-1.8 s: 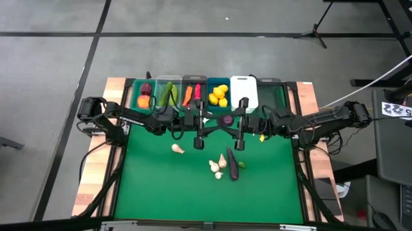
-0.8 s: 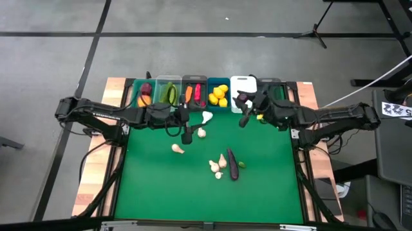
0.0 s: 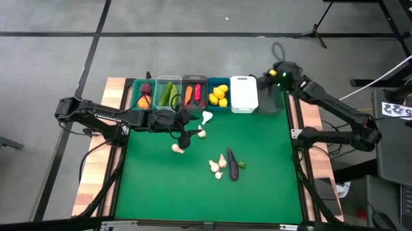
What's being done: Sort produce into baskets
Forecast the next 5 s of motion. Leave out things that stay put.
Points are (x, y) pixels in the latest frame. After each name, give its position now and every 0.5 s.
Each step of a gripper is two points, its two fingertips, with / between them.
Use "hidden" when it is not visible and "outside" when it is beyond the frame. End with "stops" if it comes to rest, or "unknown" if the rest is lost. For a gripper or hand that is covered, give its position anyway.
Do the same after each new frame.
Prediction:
slender purple eggplant: (263, 86) (263, 92) (263, 94) stops
robot's left gripper: (199, 120)/(202, 131) (198, 121)/(200, 132) (198, 121)/(200, 132) (201, 123)/(202, 134) (225, 155)/(218, 166) (237, 162)/(228, 170) (241, 165)/(231, 171) (241, 166)/(231, 172) (238, 156)/(231, 164) (238, 147)/(230, 154) (234, 154)/(228, 158)
robot's right gripper: (264, 73)/(269, 72) (263, 79)/(267, 79) (260, 85)/(266, 85) (259, 79)/(268, 77) (268, 68)/(277, 64) (270, 77)/(279, 73) (270, 80)/(279, 75) stops

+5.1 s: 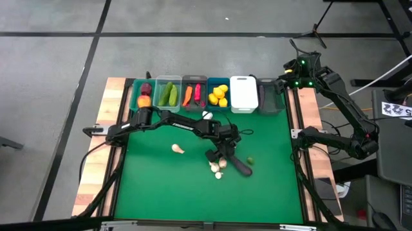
dark purple eggplant: (239, 164) (244, 154) (246, 132) (231, 106) (204, 101) (198, 100) (201, 101) stops
robot's left gripper: (233, 154)/(229, 157) (233, 153)/(230, 156) (237, 131)/(235, 135) (223, 103)/(222, 107) (193, 106)/(193, 111) (197, 110)/(197, 115) stops
robot's right gripper: (270, 82)/(279, 77) (270, 82)/(279, 77) (272, 71)/(280, 64) (290, 75)/(298, 65) (277, 90)/(280, 79) (250, 101)/(252, 90) (224, 113)/(224, 100) (212, 114)/(211, 96) (203, 115)/(201, 97) (198, 115)/(195, 96) (197, 110)/(196, 101)

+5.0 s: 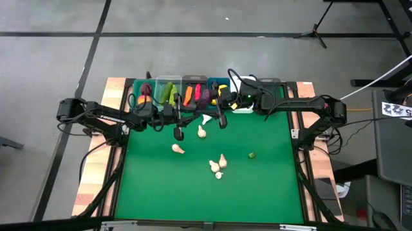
dark purple eggplant: (203, 101) (203, 101) (203, 103) (233, 84) (264, 65) (272, 74) (270, 92) (268, 95) stops
robot's left gripper: (200, 111)/(200, 115) (200, 111)/(200, 116) (202, 121)/(201, 131) (197, 123)/(197, 136) stops
robot's right gripper: (197, 110)/(196, 101) (197, 109)/(196, 102) (197, 110)/(196, 104) (205, 105)/(204, 98) (256, 69)/(261, 65) (267, 73)/(272, 72) (268, 90)/(273, 90) (267, 94)/(272, 93) (263, 96)/(272, 95) (265, 90)/(274, 88) (260, 111)/(260, 102)

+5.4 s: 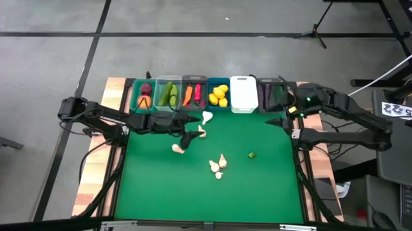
small green pepper: (252, 155) (252, 155) (252, 155) (252, 155) (252, 155) (246, 152) (236, 145) (225, 137) stops
robot's left gripper: (201, 121)/(204, 133) (214, 127)/(216, 140) (212, 129)/(215, 142) (212, 129)/(214, 142) (211, 130)/(213, 142) (211, 129)/(214, 142) (220, 122)/(221, 137) (221, 126)/(221, 143) (221, 131)/(221, 143) (221, 132)/(221, 138) (221, 135)/(221, 135)
robot's right gripper: (266, 122)/(266, 112) (255, 146)/(257, 137) (252, 153)/(253, 144) (253, 159)/(253, 150) (250, 160)/(250, 153) (247, 156)/(247, 154) (229, 143)/(229, 140) (222, 137)/(222, 133) stops

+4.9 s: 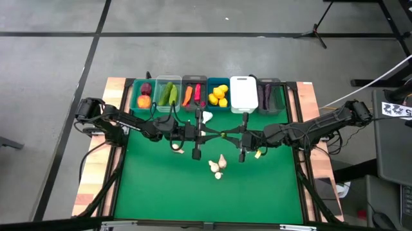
small green pepper: (223, 135) (223, 135) (224, 124) hidden hidden hidden hidden hidden hidden hidden hidden
white garlic bulb: (207, 117) (207, 117) (207, 117) (207, 117) (207, 117) (207, 117) (224, 146) stops
gray plastic basket: (194, 94) (194, 94) (194, 94) (194, 94) (194, 94) (194, 94) (194, 110) (194, 110) (195, 109) (194, 96) (194, 94)
orange pepper: (188, 96) (188, 96) (188, 96) hidden (188, 96) hidden hidden (186, 116) (187, 114) (187, 101) (187, 98)
long red pepper: (198, 92) (198, 92) (198, 92) (198, 92) (198, 92) (198, 92) (198, 114) (199, 114) (199, 113) (198, 100) (197, 98)
small red pepper: (202, 104) (202, 104) (202, 104) hidden (202, 104) (202, 104) (204, 119) (204, 119) (205, 117) (203, 105) (203, 103)
robot's left gripper: (221, 134)/(221, 136) (221, 135)/(221, 135) (222, 124)/(222, 124) (208, 90)/(208, 90) (194, 91)/(195, 92) (201, 104)/(204, 112) (208, 123)/(208, 133) (196, 139)/(194, 150) (195, 132)/(195, 137) (194, 116)/(195, 118) (201, 126)/(201, 129)
robot's right gripper: (221, 135)/(221, 131) (221, 135)/(221, 131) (222, 134)/(225, 121) (227, 124)/(232, 112) (227, 125)/(233, 113) (226, 128)/(231, 116) (227, 131)/(231, 119) (228, 133)/(232, 121) stops

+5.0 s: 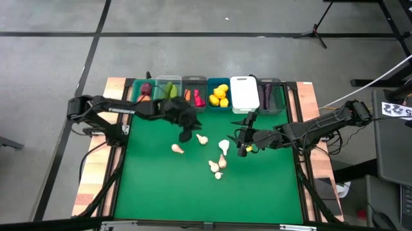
cream garlic bulb: (203, 139) (203, 139) (203, 139) (204, 139) (212, 133) (223, 102) hidden hidden hidden hidden hidden
robot's left gripper: (201, 126)/(201, 129) (210, 136)/(207, 146) (207, 136)/(205, 146) (206, 137)/(205, 145) (210, 136)/(209, 141) (228, 97)/(231, 103) (237, 78)/(240, 83) (244, 86)/(247, 90) (244, 87)/(248, 94) (238, 99)/(237, 109) (227, 123)/(224, 134)
robot's right gripper: (227, 135)/(231, 123) (228, 136)/(231, 124) (229, 136)/(232, 124) (229, 136)/(232, 124) (234, 130)/(238, 118) (243, 128)/(245, 115) (243, 129)/(245, 116) (243, 129)/(245, 116) (243, 134)/(244, 120) (248, 136)/(247, 122) (249, 135)/(249, 122)

